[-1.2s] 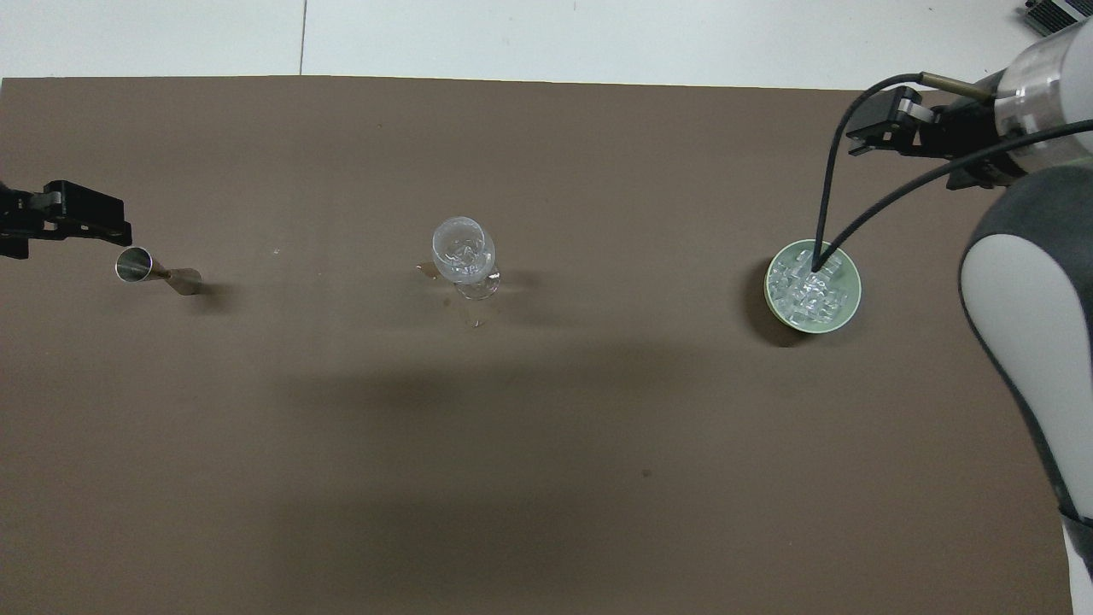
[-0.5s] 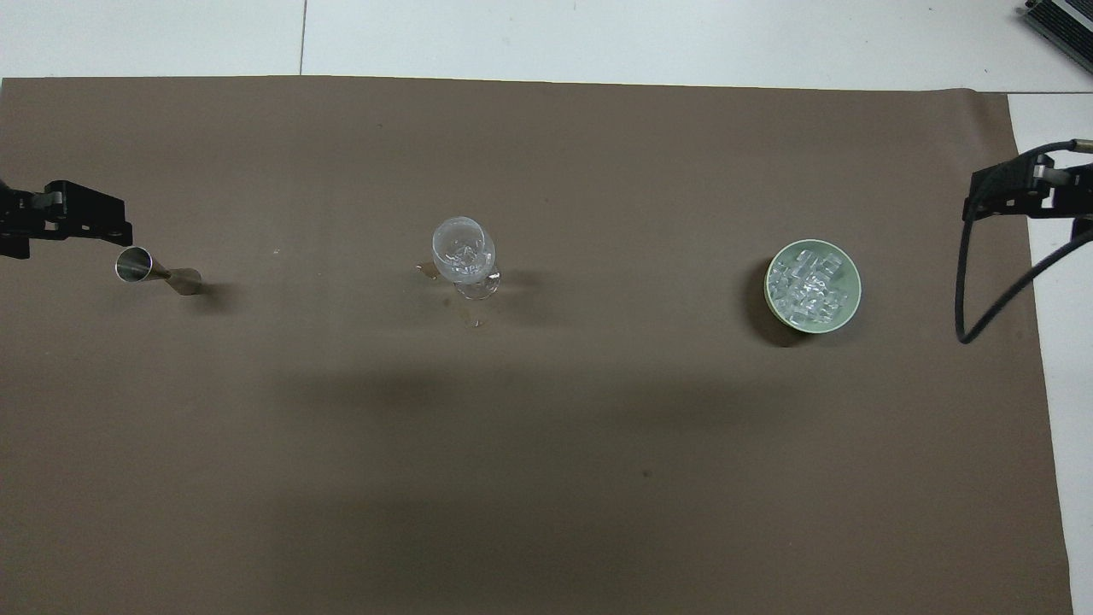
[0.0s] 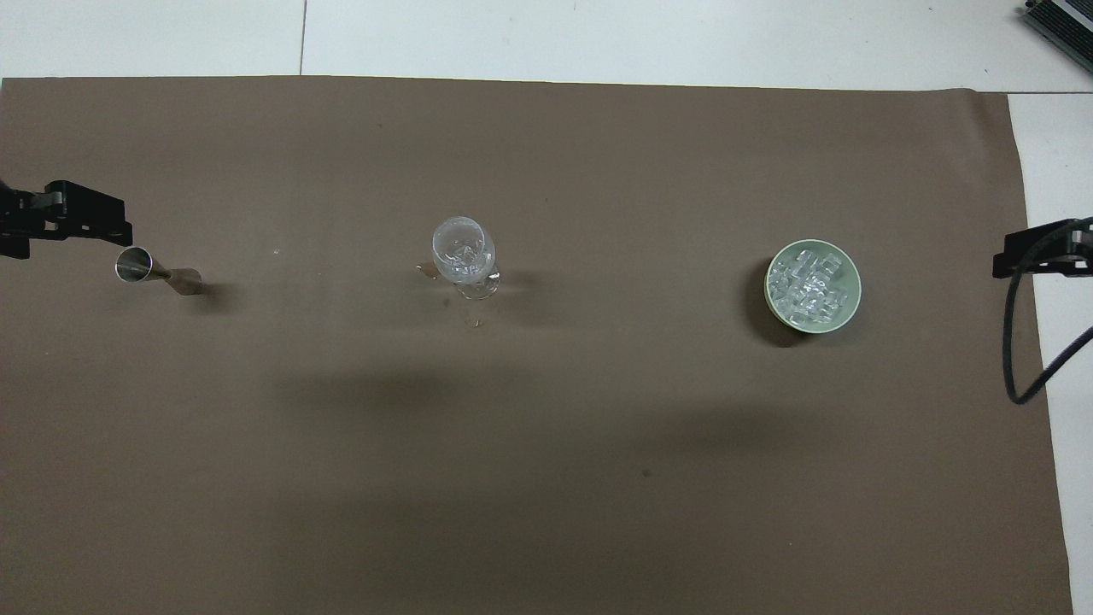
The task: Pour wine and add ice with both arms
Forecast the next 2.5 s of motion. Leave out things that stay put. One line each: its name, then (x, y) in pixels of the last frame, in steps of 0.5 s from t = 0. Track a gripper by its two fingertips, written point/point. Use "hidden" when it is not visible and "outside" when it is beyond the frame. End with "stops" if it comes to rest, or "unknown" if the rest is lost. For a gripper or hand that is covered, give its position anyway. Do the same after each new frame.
robot's right gripper: outside/(1001, 266) outside/(1008, 284) (1076, 320)/(981, 302) (1073, 317)/(978, 302) (1083, 319)/(987, 304) (1085, 319)/(988, 304)

